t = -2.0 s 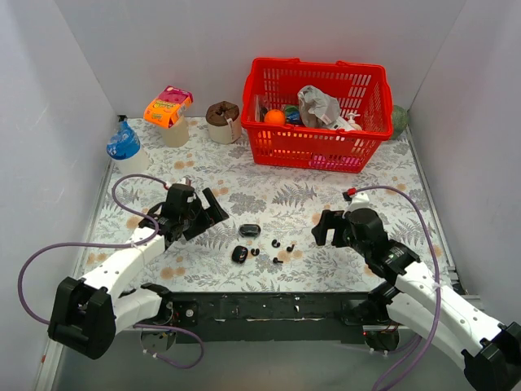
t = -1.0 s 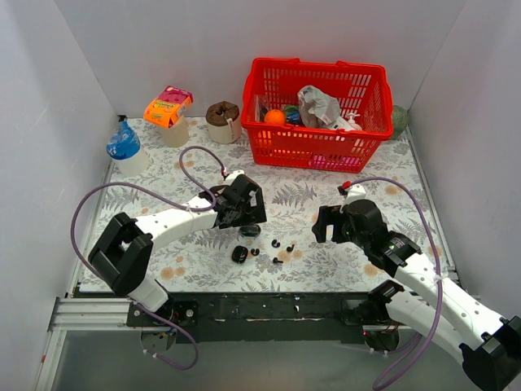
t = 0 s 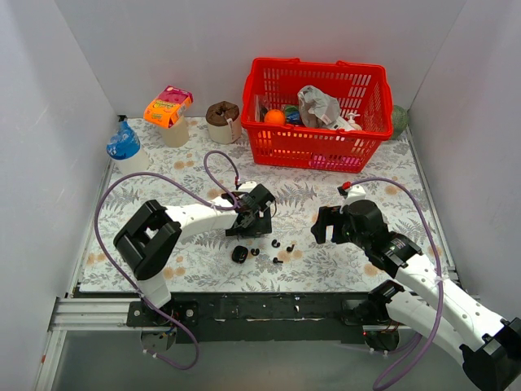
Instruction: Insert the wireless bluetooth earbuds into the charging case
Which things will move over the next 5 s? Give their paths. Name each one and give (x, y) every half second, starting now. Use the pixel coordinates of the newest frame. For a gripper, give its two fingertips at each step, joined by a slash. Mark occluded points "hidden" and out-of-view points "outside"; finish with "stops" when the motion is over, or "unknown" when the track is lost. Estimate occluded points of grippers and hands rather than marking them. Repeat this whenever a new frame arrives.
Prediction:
black oval charging case: (249, 231) (249, 231) (249, 231) (249, 231) (252, 231) (259, 232) (266, 232) stops
robot's left gripper: (236, 233)/(262, 231) (237, 232)/(261, 230) (236, 231)/(260, 231) (239, 231)/(259, 230) (236, 228)/(257, 229) (249, 224)/(263, 236) (265, 223)/(275, 243) (267, 223)/(276, 243) (265, 222)/(274, 242) stops
robot's right gripper: (312, 228)/(337, 224) (313, 229)/(337, 225) (313, 229)/(337, 225) (313, 230)/(337, 226) (312, 226)/(335, 222) (293, 209)/(315, 200) (273, 227)/(292, 216) (266, 233)/(285, 223) (265, 230)/(281, 222) (270, 223)/(286, 217) (269, 223)/(280, 219)

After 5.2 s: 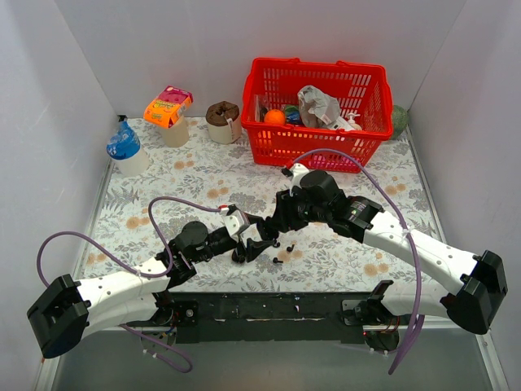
black oval charging case: (268, 229) (268, 226) (279, 212) (284, 219) (284, 223) (280, 225) (276, 226) (276, 227) (271, 227) (255, 228) (241, 234)
robot's left gripper: (263, 220)/(273, 240) (262, 218)/(273, 238) (254, 212)/(274, 233) (275, 216)/(284, 242) (279, 221)/(285, 242) (280, 216)/(287, 234) (282, 221)/(287, 236) (284, 230)/(285, 237) (281, 230)/(283, 237) (260, 230)/(262, 238) (249, 236)/(252, 243)
robot's right gripper: (270, 223)/(278, 220) (273, 219)/(273, 219) (284, 202)/(284, 202) (285, 208)/(285, 208) (286, 212)/(286, 212) (280, 215)/(280, 215) (279, 216)/(279, 216) (277, 216)/(277, 216) (273, 221)/(280, 209) (292, 199)/(304, 191) (286, 248)/(294, 242)

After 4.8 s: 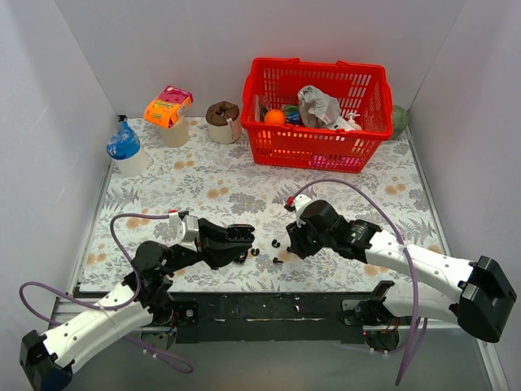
robot's right gripper: (291, 248)/(299, 242) (285, 249)/(292, 243) (271, 249)/(278, 242) (269, 249)/(276, 242) (269, 248)/(276, 241) (274, 242)/(278, 238) (272, 244)/(281, 236) (268, 249)/(275, 241) (268, 249)/(275, 241) (273, 243)/(278, 239) (278, 238)/(278, 238)

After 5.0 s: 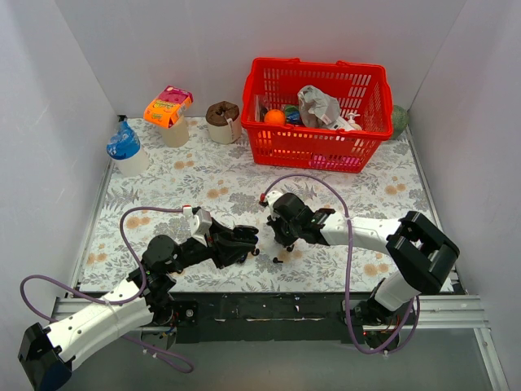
black oval charging case: (246, 234) (248, 233) (259, 236) (274, 240) (273, 240) (273, 237) (272, 234) (271, 229) (259, 236) (247, 242) (246, 244)
black earbud: hidden (282, 222) (284, 232) (288, 246) hidden hidden hidden hidden hidden hidden hidden
robot's left gripper: (252, 237)/(255, 244) (253, 236)/(256, 243) (268, 238)/(269, 245) (278, 250)/(276, 257) (278, 249)/(276, 256) (279, 245)/(277, 252) (279, 243)/(278, 250) (278, 238)/(277, 246) (265, 242)/(265, 250) (254, 247)/(255, 255) (252, 248)/(252, 256)
robot's right gripper: (278, 238)/(278, 238) (282, 230)/(282, 230) (293, 237)/(293, 237) (288, 242)/(288, 242) (283, 245)/(283, 245) (282, 244)/(282, 244) (279, 240)/(279, 240) (278, 242)/(282, 231) (284, 240)/(290, 232) (263, 252)/(266, 248) (250, 255)/(254, 250)

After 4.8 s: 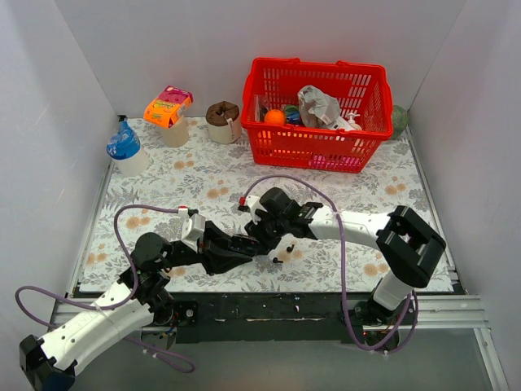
black oval charging case: (246, 244) (245, 245) (245, 244) (245, 244) (246, 244) (245, 244) (246, 243) (249, 236) (263, 232) (271, 233) (270, 234)
robot's left gripper: (252, 248)/(252, 256) (252, 249)/(252, 257) (252, 249)/(252, 257) (252, 249)/(253, 257) (253, 248)/(253, 256) (252, 249)/(253, 257) (253, 249)/(253, 257) (255, 240)/(257, 247) (272, 237)/(273, 244) (278, 240)/(277, 248) (278, 243)/(277, 250)
robot's right gripper: (251, 253)/(256, 247) (250, 256)/(254, 250) (249, 252)/(254, 246) (257, 248)/(259, 245) (257, 248)/(261, 244) (258, 245)/(260, 242) (259, 243)/(261, 241) (282, 227)/(284, 225) (297, 231)/(298, 228) (281, 239)/(282, 236) (270, 236)/(271, 233)

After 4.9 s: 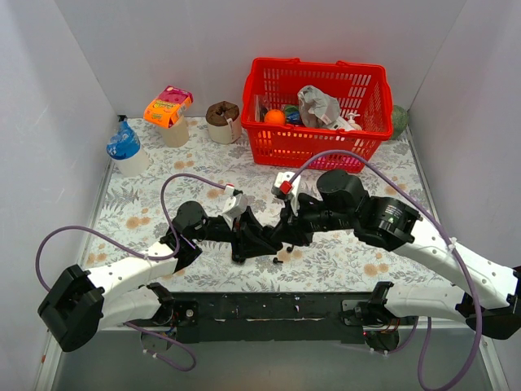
robot's left gripper: (278, 243)/(277, 250) (278, 243)/(277, 250) (278, 242)/(277, 249) (278, 241)/(277, 248) (278, 239)/(278, 246) (275, 233)/(275, 241) (274, 227)/(275, 235) (274, 227)/(274, 235) (273, 227)/(274, 234) (273, 229)/(274, 236) (271, 232)/(272, 240)
robot's right gripper: (271, 237)/(272, 234) (268, 235)/(269, 232) (265, 235)/(266, 232) (264, 237)/(268, 228) (266, 217)/(274, 203) (279, 206)/(280, 206) (271, 214)/(271, 213) (272, 216)/(274, 213) (270, 221)/(278, 209) (266, 230)/(275, 215) (266, 227)/(276, 213)

